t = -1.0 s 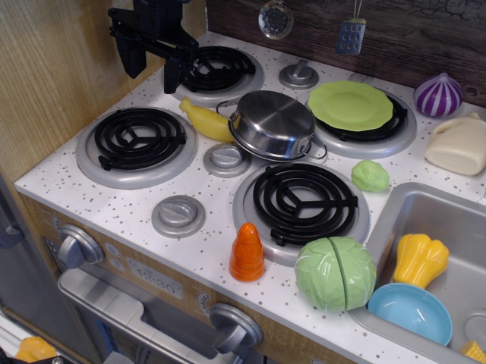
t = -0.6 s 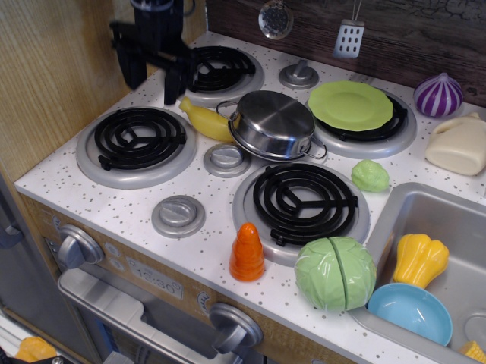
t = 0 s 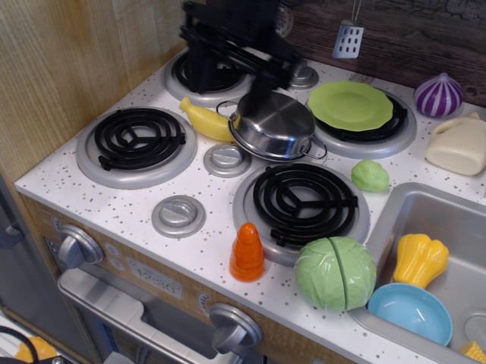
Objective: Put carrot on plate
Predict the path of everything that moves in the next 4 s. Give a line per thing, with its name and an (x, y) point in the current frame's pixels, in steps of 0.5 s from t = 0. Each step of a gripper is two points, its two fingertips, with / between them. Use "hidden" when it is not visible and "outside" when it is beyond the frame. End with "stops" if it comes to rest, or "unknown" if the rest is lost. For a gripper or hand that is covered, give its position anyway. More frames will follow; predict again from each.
orange toy carrot: (247, 254) (247, 254) (247, 254) (247, 254) (247, 254) (251, 257) (248, 224) (272, 154) (296, 85)
black robot gripper: (200, 93)/(250, 116) (230, 183)/(285, 204) (222, 209)/(277, 232) (225, 230)/(279, 251) (229, 251)/(281, 271) (229, 260)/(269, 275) (226, 227)/(264, 242) (250, 158)/(285, 173) (275, 89)/(306, 104)

